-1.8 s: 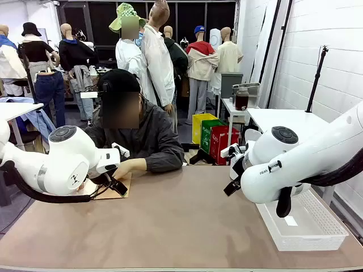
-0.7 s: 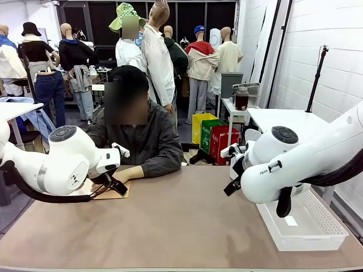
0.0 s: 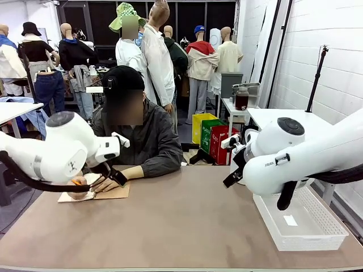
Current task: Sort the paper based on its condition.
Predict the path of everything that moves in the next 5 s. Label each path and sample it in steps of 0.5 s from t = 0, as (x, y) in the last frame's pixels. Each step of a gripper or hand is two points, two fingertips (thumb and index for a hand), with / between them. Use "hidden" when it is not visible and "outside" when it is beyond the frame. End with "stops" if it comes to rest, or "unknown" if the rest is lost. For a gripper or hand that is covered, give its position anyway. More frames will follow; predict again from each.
robot's left gripper: (123, 185)/(108, 175) (121, 156)/(104, 146) (118, 146)/(101, 137) (121, 139)/(103, 131) (122, 135)/(107, 126) stops
robot's right gripper: (242, 175)/(226, 185) (248, 158)/(232, 169) (252, 141)/(236, 152) (248, 136)/(232, 146) (239, 132)/(227, 142) stops

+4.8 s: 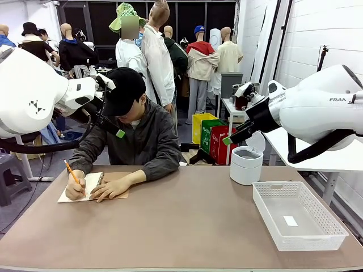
orange pencil: (75, 178) (74, 179) (73, 179) (73, 179) (72, 179) (69, 179) (70, 179) (70, 179) (70, 179) (68, 179) (66, 179)
hand on the left: (83, 185)/(83, 192) (82, 186)/(82, 192) (81, 186)/(82, 192) (81, 186)/(81, 192) (80, 186)/(81, 192) (78, 186)/(78, 192) (78, 186)/(79, 192) (78, 186)/(78, 192) (77, 186)/(78, 192) stops

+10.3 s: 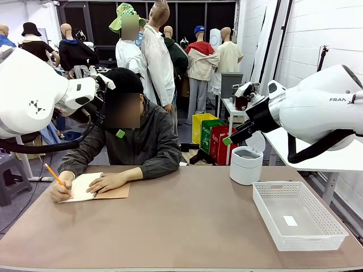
hand on the left: (68, 188)/(69, 193) (68, 187)/(69, 193) (66, 187)/(67, 194) (65, 187)/(67, 193) (65, 187)/(66, 193) (64, 188)/(64, 194) (63, 188)/(63, 194) (63, 188)/(63, 194) (62, 188)/(62, 194) stops

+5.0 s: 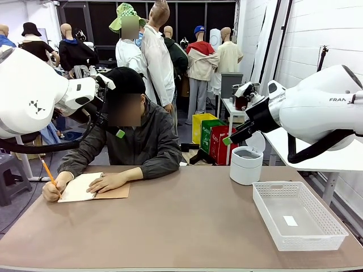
orange pencil: (52, 180) (52, 180) (60, 179) (87, 177) (121, 176) (144, 185) (148, 187) stops
white sheet of notebook paper: (81, 188) (81, 188) (81, 188) (81, 188) (81, 188) (81, 188) (82, 187) (87, 179) (94, 170) (98, 165) (101, 162)
hand on the left: (60, 188)/(60, 194) (60, 188)/(60, 194) (65, 186)/(62, 190) (81, 180)/(76, 184) (102, 173)/(97, 177) (79, 187)/(82, 193) (72, 191)/(80, 197) (85, 180)/(90, 186) (100, 165)/(104, 173) (105, 158)/(108, 166) (104, 157)/(107, 163)
hand on the right: (101, 176)/(86, 191) (101, 176)/(86, 191) (101, 176)/(86, 191) (111, 174)/(102, 186) (127, 170)/(127, 177) (143, 180)/(147, 183) (137, 176)/(145, 180) (125, 177)/(128, 183) (112, 180)/(109, 188) (107, 181)/(101, 190) (108, 181)/(102, 190)

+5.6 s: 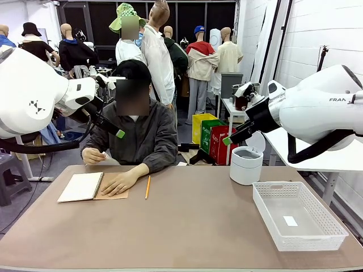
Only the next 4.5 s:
white sheet of notebook paper: (104, 160) (108, 155) (114, 153) (123, 152) hidden hidden hidden hidden (163, 195) (159, 211)
hand on the left: (103, 155)/(105, 159) (104, 149)/(108, 151) (110, 152)/(119, 152) (119, 150)/(123, 156) (113, 147)/(114, 154) (108, 145)/(106, 151) (105, 142)/(98, 147) (109, 144)/(98, 144) (109, 157)/(107, 167) (109, 157)/(108, 166)
hand on the right: (109, 181)/(102, 190) (116, 154)/(106, 168) (127, 143)/(115, 154) (119, 142)/(118, 148) (117, 141)/(112, 146) (114, 139)/(106, 143) (115, 140)/(106, 144) (131, 155)/(132, 160) (155, 184)/(159, 190) (154, 171)/(162, 179)

